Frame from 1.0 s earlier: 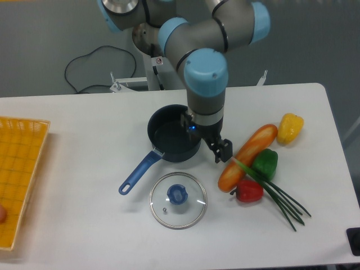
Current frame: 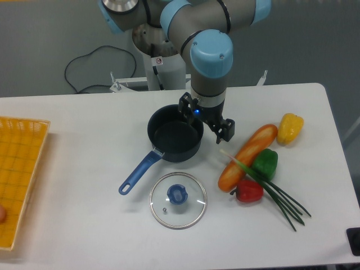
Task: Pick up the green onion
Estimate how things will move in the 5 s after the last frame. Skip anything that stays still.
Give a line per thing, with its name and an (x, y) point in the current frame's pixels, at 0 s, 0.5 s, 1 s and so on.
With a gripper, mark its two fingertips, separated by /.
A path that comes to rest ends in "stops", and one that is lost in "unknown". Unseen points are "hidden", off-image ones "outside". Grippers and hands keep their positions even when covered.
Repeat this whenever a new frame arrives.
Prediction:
green onion: (268, 187) (268, 187) (268, 187) (268, 187) (268, 187) (268, 187) (268, 187) (268, 187) (268, 187) (268, 187) (259, 199)
red bell pepper: (249, 191) (249, 191) (249, 191) (249, 191) (249, 191) (249, 191) (249, 191) (249, 191) (249, 191) (249, 191) (232, 200)
gripper: (218, 140)/(191, 123) (213, 132)/(185, 119) (221, 131)/(190, 126) (231, 132)/(201, 135) (239, 135)/(211, 144) (237, 140)/(211, 150) (236, 141)/(211, 152) (235, 145)/(213, 156) (232, 147)/(215, 155) (229, 150)/(218, 155) (228, 152)/(222, 155)

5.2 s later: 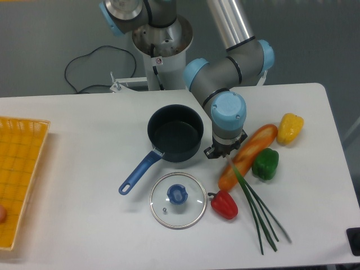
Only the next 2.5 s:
green onion: (254, 204) (261, 204) (264, 207) (257, 210) (215, 212) (190, 208)
gripper: (227, 153)/(224, 154) (232, 152)/(231, 153) (241, 152)/(239, 153) (234, 153)/(232, 153) (213, 151)/(212, 151) (208, 145)/(208, 145)

